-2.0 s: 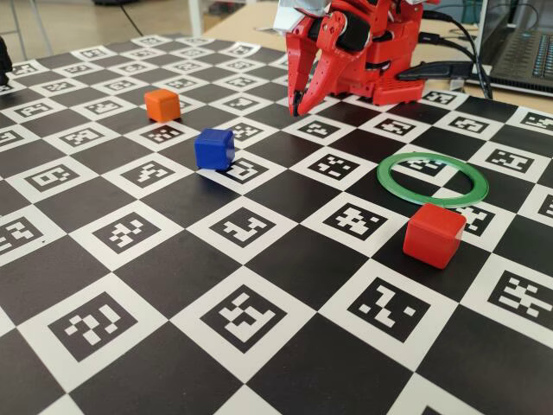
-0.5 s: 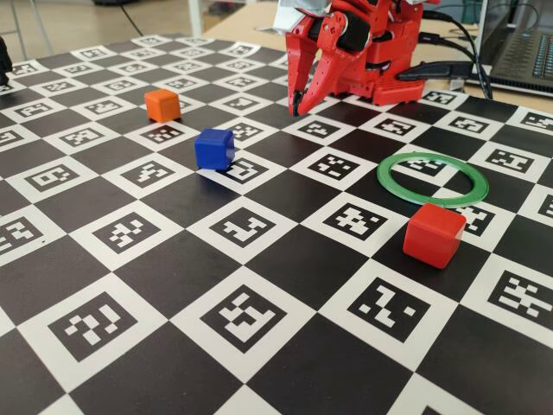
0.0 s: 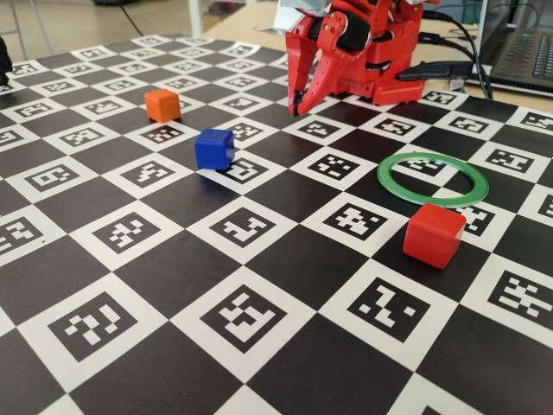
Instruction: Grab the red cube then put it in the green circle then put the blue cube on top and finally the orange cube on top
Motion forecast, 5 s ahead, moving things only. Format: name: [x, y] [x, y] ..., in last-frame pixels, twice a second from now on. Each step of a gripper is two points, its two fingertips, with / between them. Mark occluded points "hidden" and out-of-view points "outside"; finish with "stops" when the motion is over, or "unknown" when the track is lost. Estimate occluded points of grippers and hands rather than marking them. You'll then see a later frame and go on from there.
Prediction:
red robot gripper: [298, 115]/[294, 114] [298, 115]/[294, 114] [301, 115]/[296, 116] [287, 68]/[288, 65] outside outside outside [435, 54]/[482, 54] [434, 139]/[481, 119] [417, 221]/[465, 182] [412, 266]/[456, 219]

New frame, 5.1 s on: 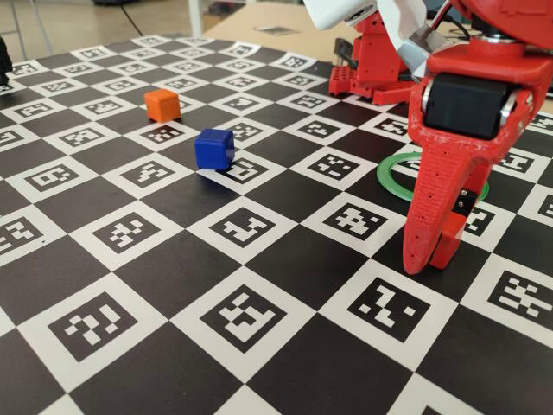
red cube: [434, 235] [433, 236] [432, 237] [431, 238] [393, 143] hidden hidden hidden [442, 89] [448, 121] [443, 140]
red robot gripper: [411, 273]/[455, 225] [417, 274]/[450, 229] [423, 274]/[445, 232] [429, 275]/[440, 236] [388, 175]/[401, 145] outside outside outside [438, 113]/[448, 93] [442, 145]/[452, 124] [438, 164]/[448, 142]

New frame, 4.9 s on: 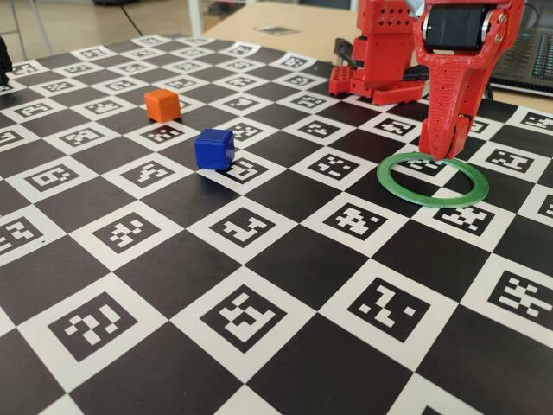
red cube: [444, 136] [440, 155] [435, 162] stops
red robot gripper: [439, 160]/[449, 138] [434, 179]/[445, 156] [429, 185]/[442, 163] [428, 187]/[442, 164] [426, 188]/[442, 164] [403, 190]/[444, 165] [390, 165]/[439, 146] [371, 79]/[426, 72] outside outside [175, 71]/[239, 57]

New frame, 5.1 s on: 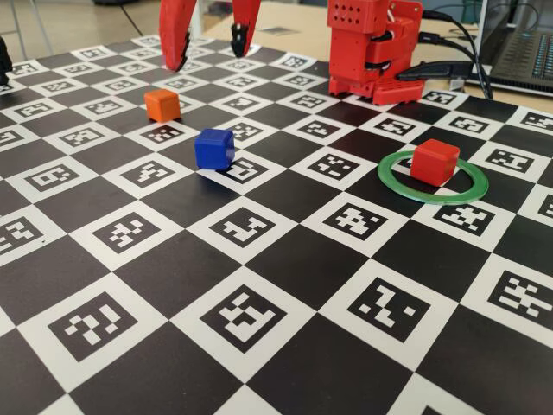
blue cube: [214, 150] [214, 150] [214, 150] [214, 150] [214, 150] [214, 150] [215, 149] [216, 149] [224, 104] [267, 22] [332, 26]
red robot gripper: [175, 71]/[239, 57] [160, 129]/[228, 108] [161, 167]/[224, 141] [166, 173]/[224, 146] [173, 177]/[223, 148] [183, 182]/[220, 149] [196, 181]/[221, 151] [209, 173]/[222, 151] [212, 127]/[233, 107] [246, 41]/[282, 28] [312, 46]/[345, 31]

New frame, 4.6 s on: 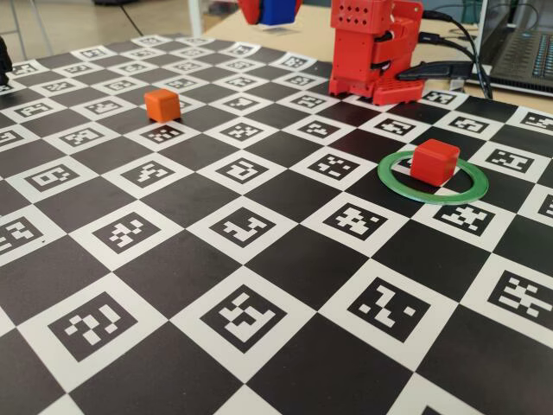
blue cube: [276, 6] [346, 31] [417, 55] [453, 86] [443, 113] [446, 121] [446, 124] [444, 127] stops
red robot gripper: [252, 24]/[291, 12] [327, 51]/[359, 36] [401, 78]/[426, 59] [440, 110]/[460, 89] [431, 138]/[450, 115] [434, 144]/[452, 123] [434, 148]/[452, 126] [431, 151]/[450, 129] [432, 156]/[451, 133] [419, 161]/[448, 135] [408, 155]/[444, 128]

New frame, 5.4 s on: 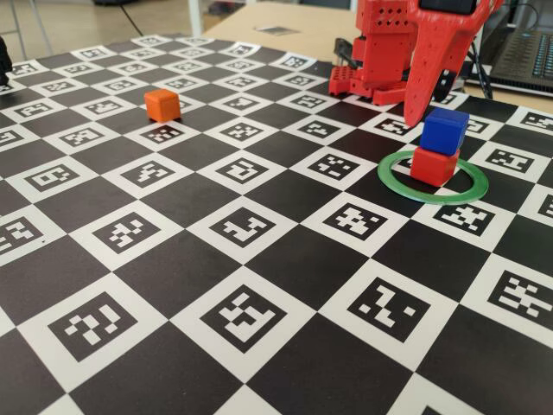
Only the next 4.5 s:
red robot gripper: [410, 126]/[438, 102] [325, 55]/[374, 47] [254, 17]/[315, 17] [204, 29]/[263, 26] [154, 40]/[212, 35] [127, 59]/[181, 51] [132, 91]/[182, 78] [136, 118]/[182, 101] [134, 124]/[182, 107] [132, 127]/[186, 111]

